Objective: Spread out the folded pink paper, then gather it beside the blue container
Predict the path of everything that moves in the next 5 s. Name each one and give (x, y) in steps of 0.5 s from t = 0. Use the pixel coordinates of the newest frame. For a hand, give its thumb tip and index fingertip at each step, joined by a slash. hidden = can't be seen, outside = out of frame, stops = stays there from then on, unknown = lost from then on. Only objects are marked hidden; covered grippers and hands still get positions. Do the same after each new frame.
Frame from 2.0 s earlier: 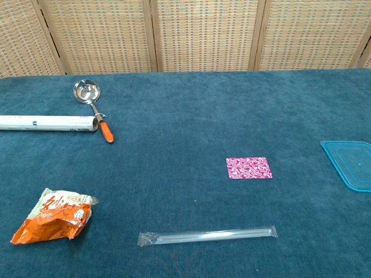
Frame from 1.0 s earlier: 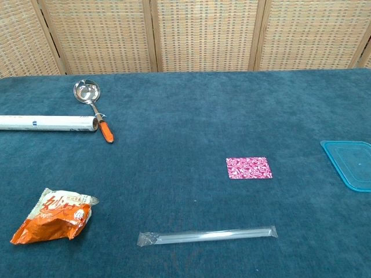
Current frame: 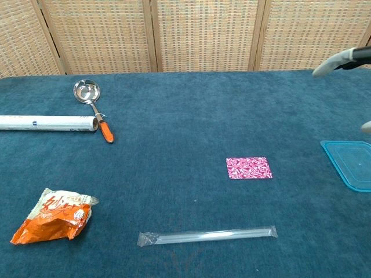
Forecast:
pink patterned paper card: (249, 168) (249, 168) (249, 168) (249, 168) (249, 168) (249, 168) (249, 168) (258, 168) (271, 169) (285, 171) (285, 171)
silver five-fingered robot hand: (362, 129)/(314, 75) (305, 156)/(259, 111) (283, 192)/(241, 152) (272, 200)/(233, 162) (267, 202)/(229, 164) (270, 202)/(233, 165) (276, 203)/(240, 168) (287, 204)/(251, 169) (302, 205)/(264, 170) (326, 209)/(285, 172) (326, 200)/(284, 163)

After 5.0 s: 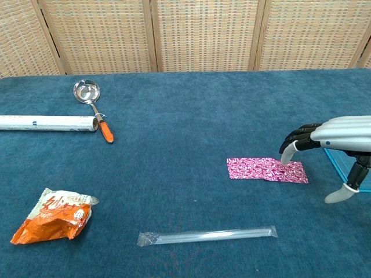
pink patterned paper card: (285, 171) (285, 171) (296, 173) (300, 174) (301, 174) (301, 174) (301, 174) (301, 174) hidden (301, 174) (301, 174)
pink patterned paper card: (256, 168) (256, 168) (257, 168) (257, 168) (257, 168) (258, 169) (256, 174) (251, 188) (248, 200) stops
silver five-fingered robot hand: (326, 200)/(284, 163) (324, 207)/(284, 170) (337, 212)/(295, 174) (348, 209)/(305, 171) (323, 200)/(282, 164) (306, 205)/(268, 169) (304, 212)/(264, 176) (305, 228)/(261, 190) (304, 229)/(259, 189) (285, 202)/(253, 166) (264, 184)/(245, 155)

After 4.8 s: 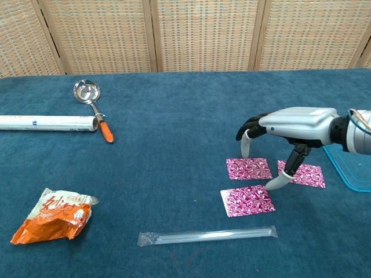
silver five-fingered robot hand: (267, 187)/(245, 156) (261, 179)/(244, 152) (256, 174)/(244, 150) (258, 178)/(246, 153) (261, 178)/(249, 153) (263, 175)/(249, 150) (260, 177)/(246, 152) (260, 179)/(245, 154) stops

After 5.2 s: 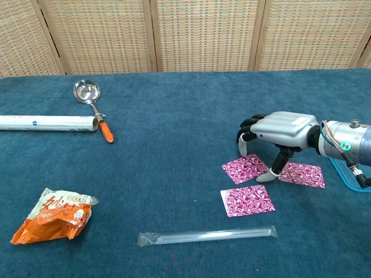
pink patterned paper card: (246, 169) (246, 169) (246, 169) (246, 169) (246, 169) (246, 169) (248, 156) (273, 150) (301, 154) (309, 160) (310, 162)
silver five-fingered robot hand: (257, 180)/(243, 155) (256, 179)/(243, 155) (256, 179)/(244, 155) (256, 179)/(245, 155) (256, 178)/(245, 155) (256, 178)/(245, 155) (259, 161)/(253, 147) (277, 150)/(281, 143) (305, 154)/(311, 147) (314, 164)/(317, 152) (319, 168)/(316, 151)

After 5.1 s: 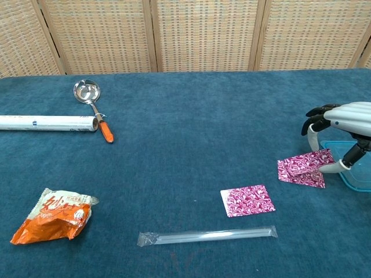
pink patterned paper card: (248, 201) (248, 201) (248, 201) (248, 201) (248, 201) (248, 201) (248, 201) (245, 200) (239, 198) stops
pink patterned paper card: (310, 162) (313, 166) (311, 172) stops
silver five-fingered robot hand: (320, 169)/(315, 151) (323, 174)/(313, 149) (323, 171)/(311, 147) (307, 183)/(293, 155) (285, 205)/(269, 175) (273, 204)/(258, 174) (268, 210)/(253, 178) (265, 211)/(248, 178) (260, 207)/(243, 174) (258, 207)/(241, 175) (257, 210)/(240, 178)

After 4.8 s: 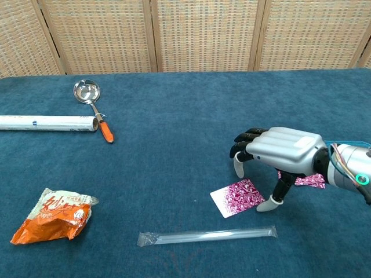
pink patterned paper card: (238, 198) (238, 198) (238, 199) (238, 199) (239, 188) (250, 168) (276, 158) (297, 160) (314, 163) (319, 172) (319, 175)
silver five-fingered robot hand: (257, 209)/(241, 177) (256, 213)/(239, 180) (254, 213)/(241, 181) (254, 212)/(243, 182) (254, 198)/(247, 175) (265, 172)/(261, 159) (291, 161)/(287, 149) (312, 165)/(309, 150) (331, 171)/(323, 150) (335, 174)/(322, 149) (333, 160)/(320, 136)

